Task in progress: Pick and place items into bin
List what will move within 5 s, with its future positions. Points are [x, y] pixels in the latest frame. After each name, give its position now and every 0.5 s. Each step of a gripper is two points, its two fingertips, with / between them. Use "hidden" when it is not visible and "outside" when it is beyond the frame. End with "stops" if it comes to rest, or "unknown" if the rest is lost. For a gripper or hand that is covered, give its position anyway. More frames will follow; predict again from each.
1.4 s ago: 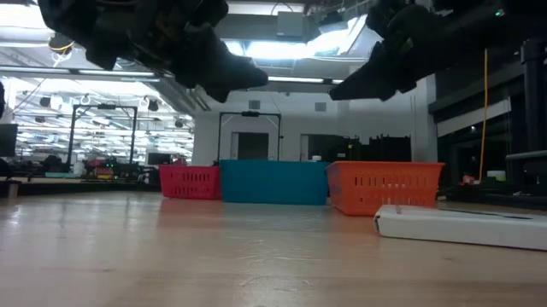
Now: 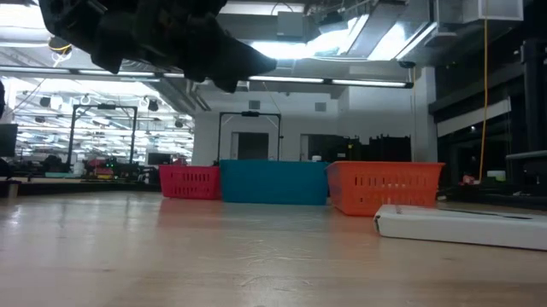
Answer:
pink plug adapter: hidden hidden hidden hidden hidden hidden hidden [528, 102] [494, 91] [438, 77] [395, 84]
robot's left gripper: [276, 65]/[276, 65] [270, 58]/[270, 58] [262, 57]/[262, 57] [262, 57]/[262, 57] [262, 57]/[262, 57] [262, 58]/[261, 58] [261, 70]/[261, 70] [266, 92]/[266, 92] [267, 106]/[267, 106] [269, 111]/[269, 111] [270, 115]/[270, 115]
robot's right gripper: outside outside outside outside outside outside outside outside [480, 90]/[481, 105] [427, 52]/[425, 67] [387, 74]/[385, 83]

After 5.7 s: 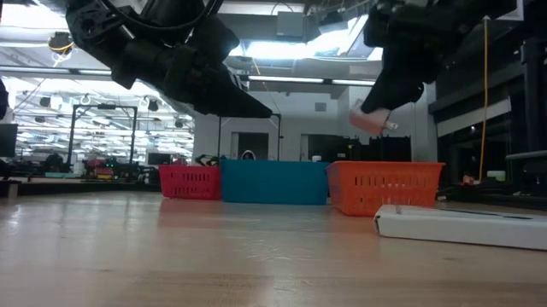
pink plug adapter: [370, 118] [369, 154] [369, 177] hidden hidden hidden hidden hidden hidden hidden hidden
robot's left gripper: [271, 115]/[271, 115] [271, 115]/[271, 115] [271, 115]/[271, 115] [271, 115]/[271, 115] [271, 115]/[271, 115] [268, 118]/[268, 118] [243, 123]/[243, 123] [124, 65]/[124, 64] outside outside outside
robot's right gripper: [364, 111]/[365, 117] [361, 148]/[363, 152] [356, 172]/[360, 174] [356, 168]/[360, 170] [349, 123]/[350, 126] [330, 89]/[330, 89] [327, 72]/[327, 73] [343, 42]/[342, 42] [378, 16]/[378, 16] [403, 5]/[402, 5] [408, 6]/[407, 6]

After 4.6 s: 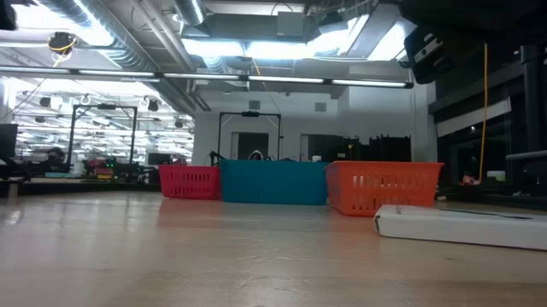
coiled gray cable: hidden hidden hidden hidden hidden [21, 36] hidden [19, 32] [103, 57] [187, 82] [210, 115]
robot's left gripper: outside outside outside outside outside outside outside [67, 15]/[57, 7] [133, 74]/[130, 72] [212, 93]/[212, 93] [217, 120]/[218, 120]
robot's right gripper: [406, 4]/[405, 4] [408, 6]/[407, 7] [408, 5]/[407, 6] [407, 27]/[406, 27] [404, 37]/[404, 38] [404, 37]/[404, 38] [405, 38]/[404, 38] [405, 37]/[404, 38] [404, 37]/[404, 38] [370, 43]/[369, 44] [341, 67]/[341, 68]

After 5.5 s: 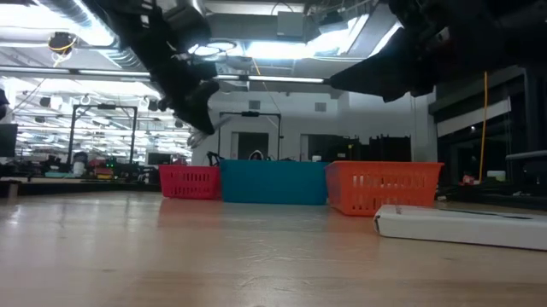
coiled gray cable: [206, 130] [205, 159] hidden hidden hidden hidden hidden hidden hidden hidden hidden
robot's left gripper: [209, 132]/[210, 132] [205, 161]/[207, 162] [200, 158]/[206, 160] [237, 112]/[238, 110] [253, 42]/[253, 42] [292, 90]/[291, 90] [323, 102]/[318, 105] [342, 146]/[337, 164] [343, 152]/[335, 173] stops
robot's right gripper: [331, 82]/[331, 82] [331, 84]/[331, 84] [332, 88]/[332, 88] [323, 76]/[323, 76] [404, 55]/[404, 55] [514, 72]/[514, 73] [528, 94]/[528, 94] outside [542, 194]/[542, 194] [532, 196]/[532, 196] [540, 223]/[540, 223]

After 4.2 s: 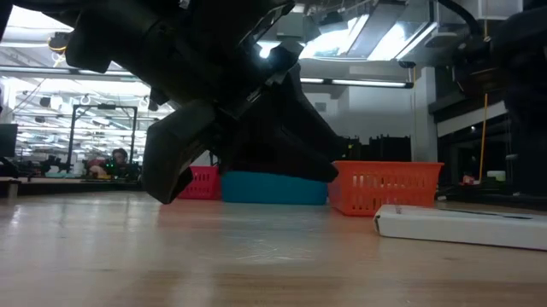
flat white box: [472, 227] [471, 224] [471, 222] [470, 220] [470, 221] [470, 222] [465, 223] [461, 222] stops
robot's left gripper: [343, 152]/[335, 173] [343, 152]/[336, 173] [343, 153]/[336, 173] [337, 162]/[320, 192] [354, 149]/[328, 191] [389, 175]/[366, 220] [375, 199]/[348, 242] [366, 178]/[340, 225] [369, 197]/[340, 241] [365, 202]/[339, 241] [373, 199]/[349, 236]
robot's right gripper: [529, 195]/[529, 195] [532, 196]/[532, 196] [539, 228]/[539, 228] [539, 230]/[539, 230] [544, 231]/[544, 231] stops

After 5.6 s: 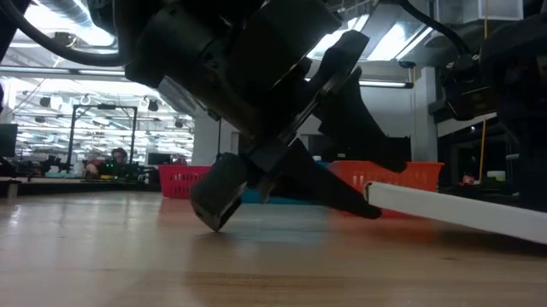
flat white box: [466, 214] [469, 202] [460, 190] [435, 168] [346, 109] [276, 74] [275, 109] [280, 133] [280, 147] [279, 158] [278, 168]
robot's left gripper: [398, 174]/[375, 215] [404, 175]/[392, 197] [395, 174]/[392, 180] [371, 152]/[369, 158] [291, 66]/[290, 69] [255, 57]/[254, 59] [260, 97]/[259, 98] [264, 121]/[263, 122] [262, 138]/[262, 140] [267, 150]/[265, 153] [267, 150]/[263, 157]
robot's right gripper: [534, 228]/[534, 228] [532, 228]/[532, 228] [510, 204]/[510, 204] [490, 117]/[490, 117] [429, 62]/[429, 62] [400, 57]/[400, 57] [391, 65]/[391, 65] [393, 67]/[393, 67] [394, 69]/[394, 69] stops

